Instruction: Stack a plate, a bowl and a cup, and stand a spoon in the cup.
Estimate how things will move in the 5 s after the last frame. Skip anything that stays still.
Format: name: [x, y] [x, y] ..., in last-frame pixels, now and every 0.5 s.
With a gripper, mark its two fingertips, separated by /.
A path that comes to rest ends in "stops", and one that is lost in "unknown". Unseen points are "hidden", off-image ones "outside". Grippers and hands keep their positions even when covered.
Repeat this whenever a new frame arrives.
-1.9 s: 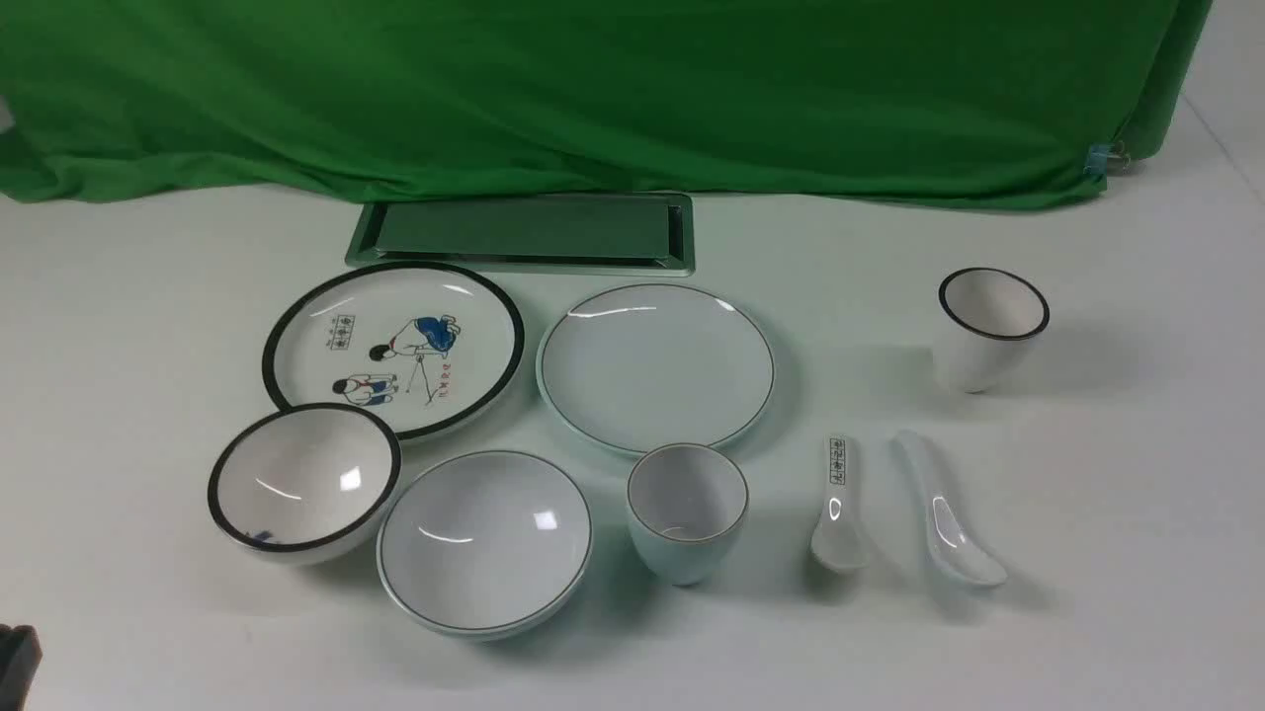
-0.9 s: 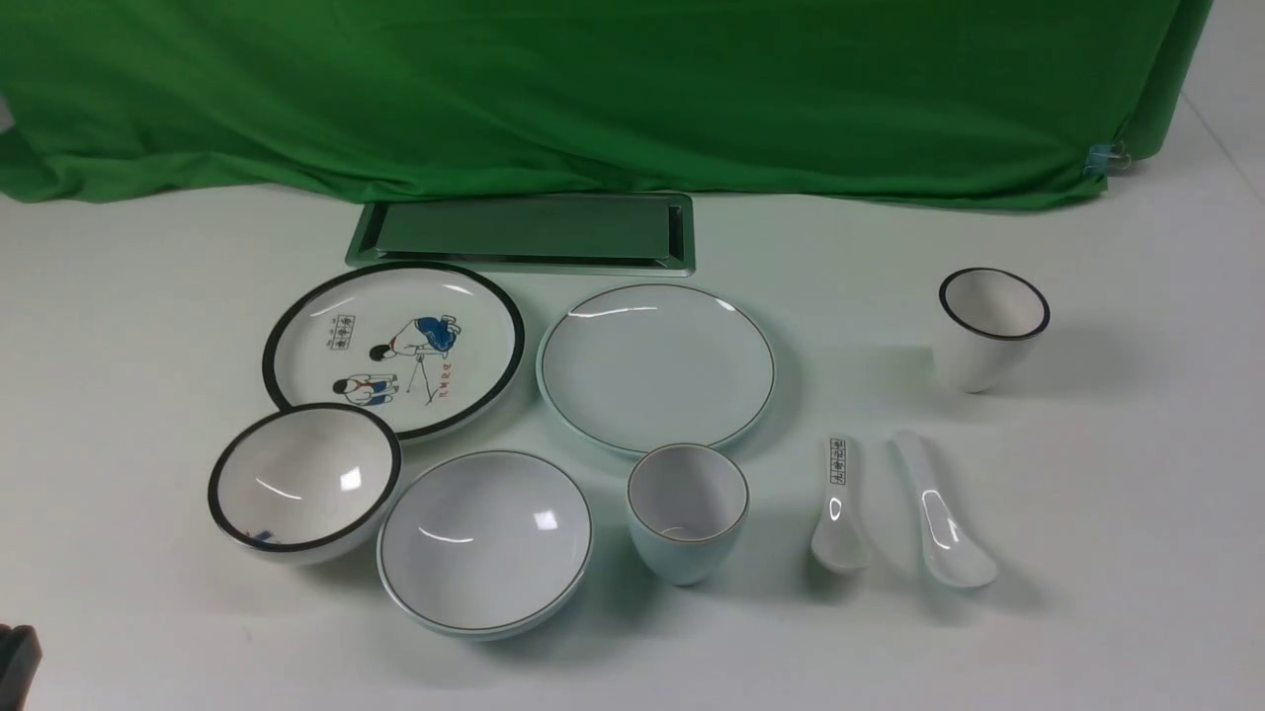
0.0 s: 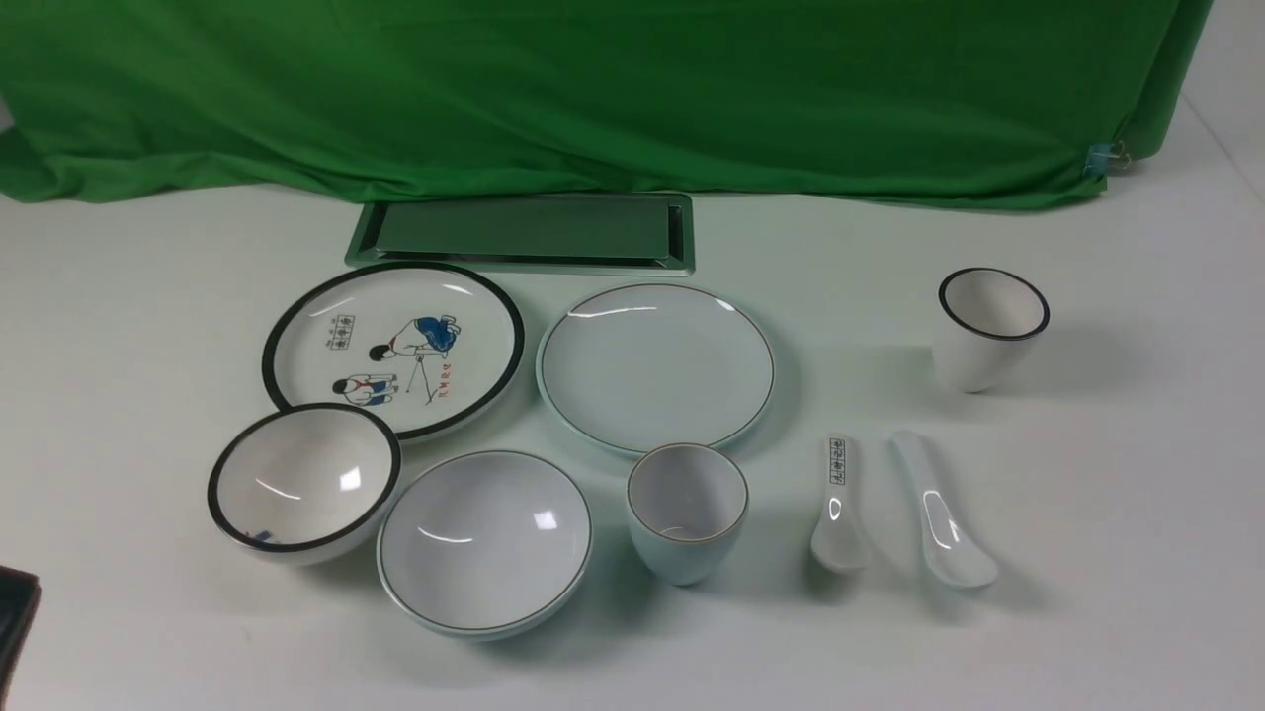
pale blue bowl: [484, 543] [484, 543] [484, 543] [492, 550] [504, 563] [516, 575] [573, 346] [666, 304] [659, 331] [656, 342] [656, 342]
robot's left gripper: [7, 585]/[6, 584] outside [266, 588]/[268, 589] [388, 571]/[430, 577] [367, 589]/[438, 586] [432, 572]/[437, 571] [492, 330]/[497, 331] [604, 298]/[608, 298] [571, 323]/[604, 326] [594, 256]/[677, 295] [624, 460]/[692, 506]
robot's right gripper: outside outside [1188, 483]/[1191, 482] [1113, 502]/[1114, 501] [1112, 494]/[1114, 493] [1111, 495]/[1114, 492] [1108, 495]/[1113, 491] [1105, 483]/[1111, 479] [1080, 464]/[1086, 460] [1086, 428]/[1092, 423] [1085, 423]/[1093, 418]

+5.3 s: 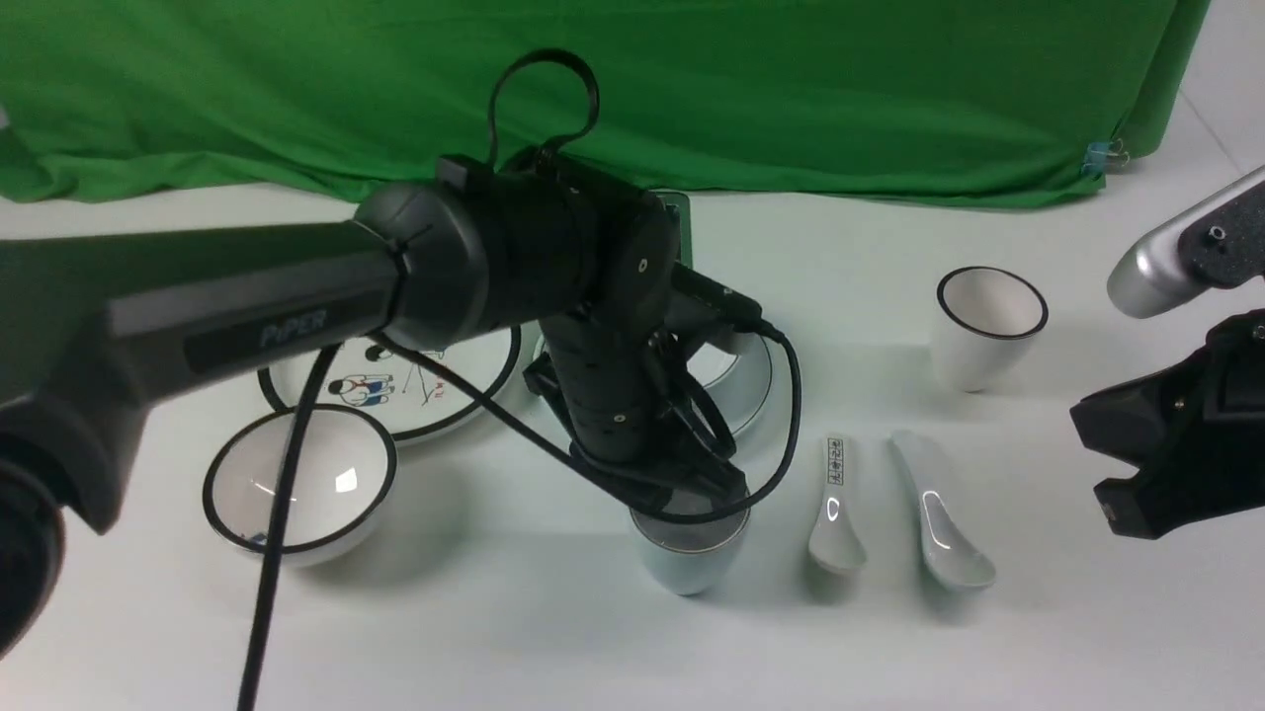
pale blue cup: [690, 525] [656, 253] [666, 322] stops
plain pale blue spoon: [945, 515] [945, 515] [945, 515] [945, 515] [943, 513] [913, 422] [791, 225] [656, 176] [650, 245] [650, 258] [650, 259]
robot's left gripper: [653, 504]/[667, 513] [630, 234]/[635, 236] [634, 302]/[647, 307] [598, 65]/[679, 92] outside [328, 225]/[329, 225] [263, 359]/[263, 359] stops
robot's right gripper: [1085, 420]/[1092, 415] [1082, 402]/[1091, 396] [1067, 452]/[1076, 446] [928, 451]/[1000, 412] [863, 501]/[919, 474] [877, 476]/[895, 467] [764, 138]/[786, 135] [624, 139]/[647, 134] [611, 192]/[650, 178] outside [1200, 120]/[1205, 116]

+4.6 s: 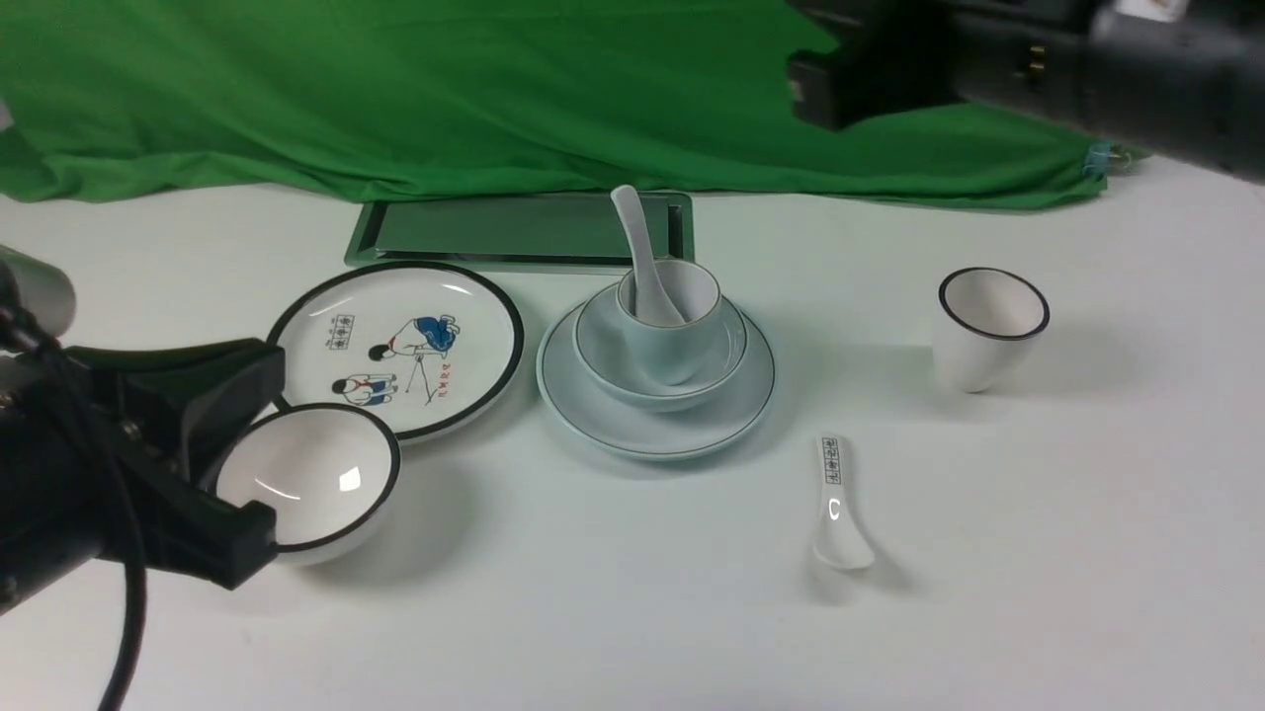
robot's left gripper: [265, 362]/[265, 362] [265, 362]/[265, 363] [265, 362]/[265, 363] [264, 362]/[266, 363] [264, 362]/[266, 363] [264, 362]/[266, 363] [264, 362]/[266, 363] [259, 360]/[261, 362] [63, 452]/[65, 452] outside outside
robot's right gripper: outside [1249, 162]/[1256, 157] outside [1220, 315]/[1223, 313] outside outside outside outside outside stops

